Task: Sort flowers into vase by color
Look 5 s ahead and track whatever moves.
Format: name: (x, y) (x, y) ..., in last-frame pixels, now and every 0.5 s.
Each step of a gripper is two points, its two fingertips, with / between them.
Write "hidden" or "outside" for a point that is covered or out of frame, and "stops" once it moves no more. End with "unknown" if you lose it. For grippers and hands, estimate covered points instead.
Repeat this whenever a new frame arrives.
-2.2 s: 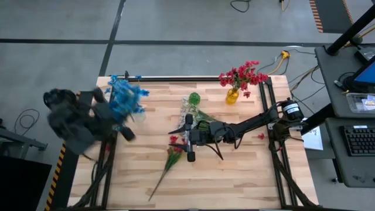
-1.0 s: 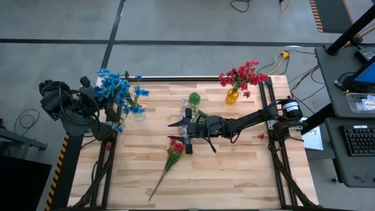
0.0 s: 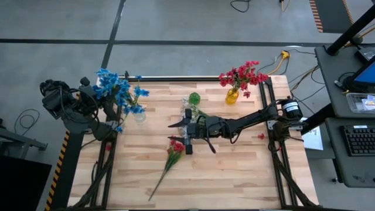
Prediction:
blue flower bunch: (109, 93) (110, 95) (111, 97) (112, 97) (112, 97) (119, 98) (119, 98) (119, 97) (118, 95) (115, 92) (114, 91)

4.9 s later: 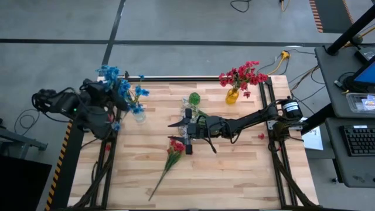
blue flower bunch: (113, 90) (118, 95) (126, 107) (129, 113) (128, 112) (128, 111) (130, 111) (131, 111) (130, 111) (129, 110) (128, 107)
robot's left gripper: (121, 80)/(121, 80) (124, 89)/(124, 89) (143, 109)/(143, 109) (141, 120)/(141, 120) (136, 109)/(136, 109) (139, 106)/(139, 106) (140, 108)/(140, 108) (141, 109)/(141, 109) (140, 108)/(140, 108) (138, 106)/(138, 106) (137, 101)/(137, 101)

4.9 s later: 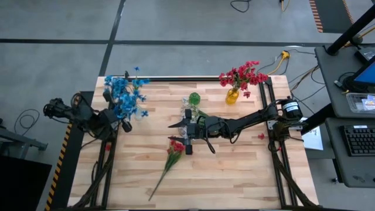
blue flower bunch: (128, 108) (128, 106) (128, 104) (128, 102) (126, 100) (123, 97) (122, 97) (122, 97) (122, 97) (123, 98) (124, 99)
blue flower bunch: (127, 89) (125, 88) (124, 89) (121, 89) stops
robot's left gripper: (137, 103)/(137, 103) (137, 101)/(137, 101) (136, 99)/(136, 99) (137, 100)/(137, 100) (136, 99)/(136, 99) (130, 93)/(130, 93) (130, 94)/(130, 94) (130, 94)/(130, 94) (130, 95)/(130, 95) (132, 96)/(132, 96) (134, 98)/(134, 98)
robot's right gripper: (168, 137)/(168, 127) (168, 137)/(168, 128) (168, 137)/(168, 128) (168, 137)/(168, 128) (168, 137)/(168, 128) (168, 134)/(169, 125) (172, 127)/(173, 118) (176, 111)/(179, 102) (177, 102)/(180, 95) stops

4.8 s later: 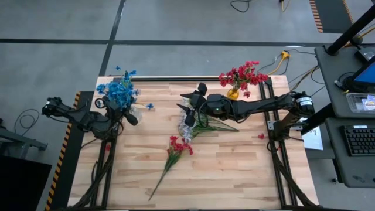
blue flower bunch: (123, 98) (125, 101) (126, 103) (128, 105) (128, 107) (129, 108) (129, 108) (129, 108) (128, 108) (128, 106) (128, 104)
robot's left gripper: (133, 98)/(133, 98) (134, 98)/(136, 100) (132, 96)/(139, 101) (133, 95)/(142, 103) (134, 100)/(142, 108) (133, 100)/(141, 107) (133, 99)/(140, 106) (132, 99)/(140, 106) (134, 102)/(141, 109) (131, 102)/(137, 110) (128, 104)/(133, 113)
robot's right gripper: (177, 103)/(180, 95) (177, 104)/(181, 96) (178, 104)/(181, 96) (178, 104)/(181, 97) (178, 104)/(181, 97) (176, 110)/(178, 102) (163, 119)/(164, 111) (146, 120)/(148, 112) (141, 118)/(142, 111) (141, 114)/(143, 106) (142, 113)/(144, 106)

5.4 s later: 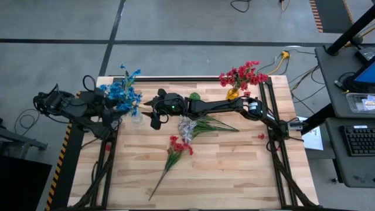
blue flower bunch: (128, 103) (130, 110) stops
robot's left gripper: (125, 103)/(129, 111) (119, 99)/(122, 105) (117, 95)/(120, 102) (118, 95)/(122, 104) (119, 96)/(123, 104) (112, 90)/(114, 97) (127, 96)/(128, 110) (128, 106)/(131, 119) (119, 154)/(114, 171) (126, 178)/(123, 198) (148, 189)/(152, 206)
robot's right gripper: (142, 112)/(144, 105) (142, 112)/(144, 104) (144, 112)/(146, 105) (145, 115)/(148, 105) (156, 120)/(158, 107) (166, 123)/(168, 110) (185, 137)/(183, 124) (195, 147)/(193, 132) (201, 144)/(199, 130) (206, 147)/(203, 133) (215, 160)/(211, 146)

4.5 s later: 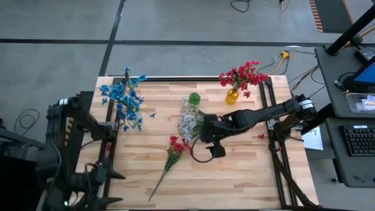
red flower bunch: (173, 159) (173, 159) (173, 159) (173, 159) (173, 159) (172, 158) (177, 161) (184, 165) stops
robot's left gripper: (126, 178)/(123, 198) (148, 189)/(152, 206) (162, 181)/(170, 193) (157, 171)/(168, 179) (157, 170)/(167, 176) (161, 171)/(162, 171) (165, 171)/(165, 171) (172, 174)/(172, 174) (169, 173)/(169, 173) (176, 170)/(178, 171) (175, 164)/(182, 169)
robot's right gripper: (206, 147)/(203, 133) (215, 160)/(211, 146) (226, 168)/(221, 153) (228, 169)/(224, 154) (225, 172)/(221, 157) (225, 177)/(220, 162) (229, 183)/(223, 167) (232, 186)/(228, 170) (232, 186)/(228, 169) stops

